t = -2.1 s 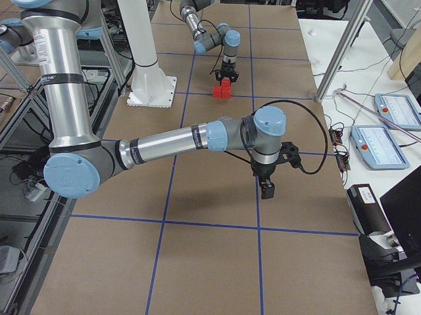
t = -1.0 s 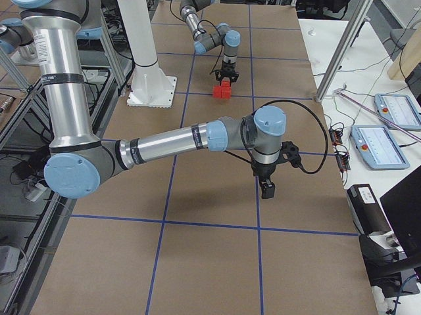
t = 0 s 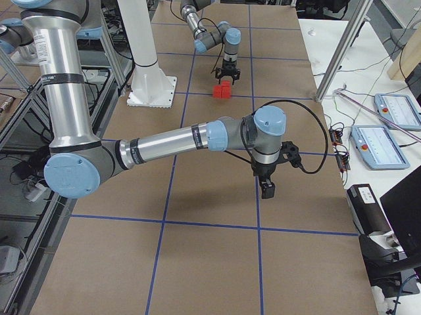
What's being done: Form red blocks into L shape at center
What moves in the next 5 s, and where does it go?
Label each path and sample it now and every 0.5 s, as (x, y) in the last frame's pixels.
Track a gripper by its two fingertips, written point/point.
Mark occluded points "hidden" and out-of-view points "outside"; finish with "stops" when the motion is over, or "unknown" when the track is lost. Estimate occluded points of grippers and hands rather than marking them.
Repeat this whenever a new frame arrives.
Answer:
robot's left gripper: (233, 86)/(220, 85) (235, 83)/(221, 82) (242, 75)/(227, 76) (259, 55)/(246, 58) (261, 24)/(253, 30) (251, 0)/(248, 7) outside outside stops
robot's right gripper: (257, 176)/(265, 197) (257, 176)/(265, 197) (257, 176)/(265, 197) (255, 178)/(263, 199) (254, 179)/(262, 200) (249, 184)/(256, 206) stops

